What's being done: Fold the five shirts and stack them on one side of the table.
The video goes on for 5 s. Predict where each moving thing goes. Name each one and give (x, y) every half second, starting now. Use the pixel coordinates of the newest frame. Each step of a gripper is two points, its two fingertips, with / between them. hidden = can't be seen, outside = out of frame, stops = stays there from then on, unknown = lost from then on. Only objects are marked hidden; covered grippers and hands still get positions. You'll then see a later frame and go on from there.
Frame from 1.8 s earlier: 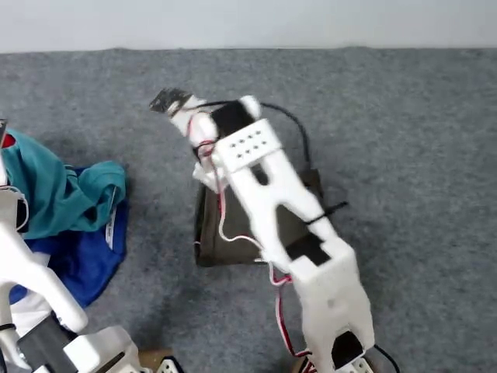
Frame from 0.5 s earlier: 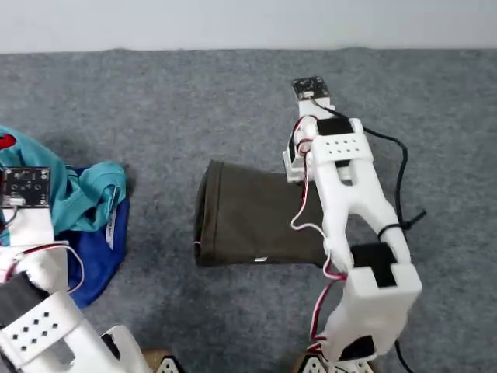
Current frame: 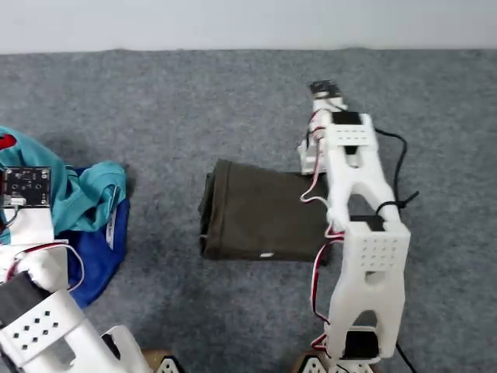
folded dark olive shirt: (267, 214) (263, 215) (259, 216) (256, 218) stops
right gripper: (315, 177)/(323, 176) (281, 178)/(288, 176) (246, 179)/(254, 176) (218, 181)/(226, 177) (217, 184)/(225, 180) (216, 187)/(224, 183) (196, 212)/(203, 207) (203, 222)/(210, 217) (216, 264)/(224, 259) (218, 269)/(226, 264) (217, 263)/(225, 259)

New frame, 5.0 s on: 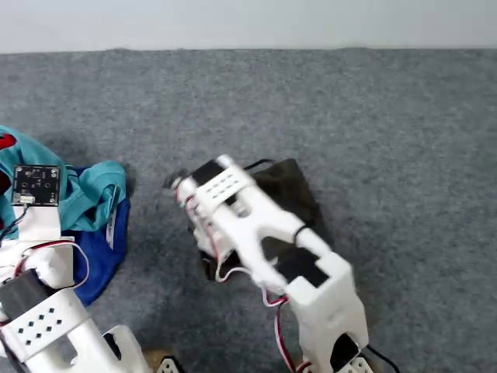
folded dark olive shirt: (256, 220) (255, 221) (255, 221) (255, 221) (254, 221) (253, 221) (253, 221) (254, 222) (254, 223) (263, 221) (303, 204)
right gripper: (217, 263)/(225, 259) (211, 274)/(219, 269) (219, 245)/(227, 240) (227, 215)/(235, 211) (225, 194)/(233, 189) (227, 192)/(234, 187) (253, 213)/(263, 207) (271, 233)/(282, 224) (284, 237)/(294, 224) (303, 232)/(311, 216) (344, 193)/(348, 178)

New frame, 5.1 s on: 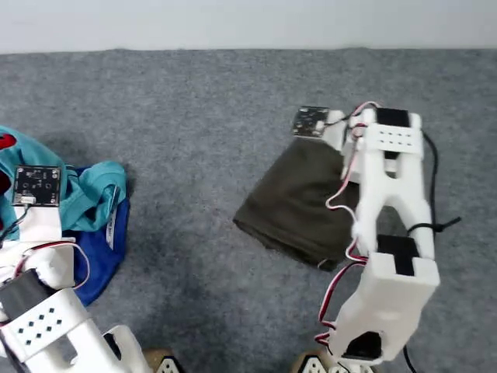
folded dark olive shirt: (311, 201) (309, 201) (309, 201) (309, 201) (310, 201) (336, 205) (410, 217) (469, 228) stops
left gripper: (48, 265)/(60, 265) (48, 266)/(60, 266) (48, 266)/(60, 266) (48, 266)/(60, 266) (48, 266)/(60, 266) (48, 266)/(60, 266) (48, 266)/(60, 266) (48, 266)/(60, 266) (48, 266)/(60, 266) (48, 266)/(61, 266) (48, 249)/(63, 249)
right gripper: (353, 186)/(356, 171) (337, 184)/(351, 178) (322, 187)/(345, 193) (315, 193)/(338, 203) (314, 200)/(332, 209) (347, 204)/(360, 209) (423, 215)/(434, 221) (482, 228)/(491, 236) (467, 227)/(479, 235) (432, 237)/(446, 243) (419, 256)/(432, 262)

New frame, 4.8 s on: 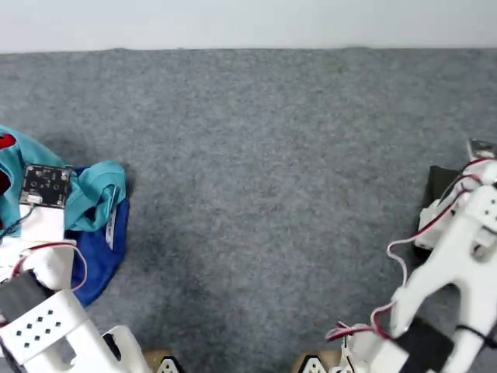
teal printed shirt: (53, 191) (58, 183) (63, 175) (68, 167) (142, 175) (196, 214) (179, 219) (154, 232) (155, 225) (154, 223) (150, 228)
left gripper: (47, 263)/(62, 264) (51, 226)/(63, 227) (55, 189)/(65, 190) (59, 152)/(66, 153) (145, 170)/(152, 174) (209, 224)/(214, 231) (120, 249)/(126, 255) (70, 275)/(78, 279) (71, 250)/(87, 255) (95, 221)/(119, 233) (146, 217)/(173, 242)
right gripper: (421, 253)/(435, 259) (415, 262)/(428, 268) (409, 271)/(422, 276) (403, 280)/(415, 285) (404, 271)/(417, 276) (405, 257)/(419, 261) (403, 256)/(417, 260) (367, 245)/(381, 245) (360, 246)/(375, 243) (358, 251)/(373, 248) (356, 259)/(370, 256)

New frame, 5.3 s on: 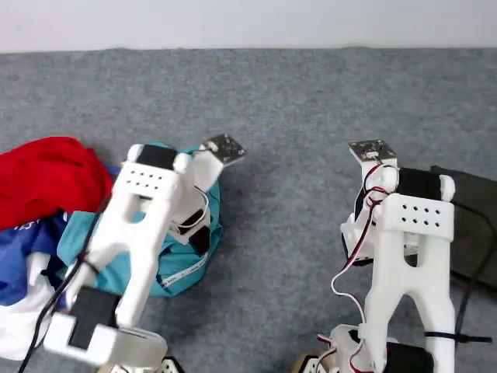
teal printed shirt: (149, 228) (178, 208) (206, 187) (269, 157) (177, 225) (169, 225) (169, 225) (169, 225) (179, 225) (206, 237) (218, 244)
left gripper: (172, 221)/(200, 252) (182, 198)/(201, 218) (192, 174)/(202, 184) (188, 171)/(195, 178) (147, 214)/(168, 231) (66, 202)/(92, 213) (30, 216)/(61, 223) (20, 239)/(51, 242) (28, 257)/(56, 259) (33, 264)/(59, 266) (35, 265)/(61, 266)
right gripper: (356, 260)/(370, 257) (356, 260)/(370, 257) (356, 260)/(370, 257) (356, 260)/(370, 257) (356, 260)/(370, 257) (340, 239)/(357, 232) (261, 230)/(278, 217) (226, 221)/(238, 210) (251, 196)/(259, 189) (309, 188)/(315, 182) (323, 217)/(333, 205)

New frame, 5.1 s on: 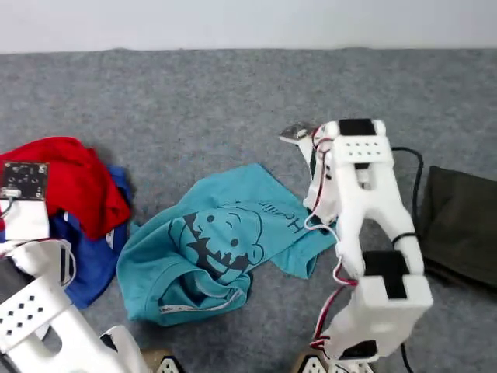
teal printed shirt: (219, 245) (219, 245) (218, 245) (217, 245) (219, 243) (221, 241) (222, 239) (246, 230) (230, 213) (190, 207) (192, 207)
left gripper: (36, 266)/(62, 267) (36, 265)/(62, 266) (37, 267)/(64, 268) (39, 268)/(65, 270) (84, 263)/(110, 271) (128, 258)/(155, 273) (192, 254)/(218, 275) (198, 241)/(210, 251) (160, 192)/(167, 197) (134, 169)/(146, 176) (140, 166)/(158, 179)
right gripper: (323, 222)/(333, 210) (308, 247)/(320, 233) (297, 257)/(306, 245) (286, 267)/(293, 257) (310, 239)/(316, 230) (334, 210)/(340, 203) (349, 193)/(354, 187) (387, 195)/(394, 191) (433, 191)/(442, 188) (440, 187)/(453, 183) (423, 194)/(436, 190)

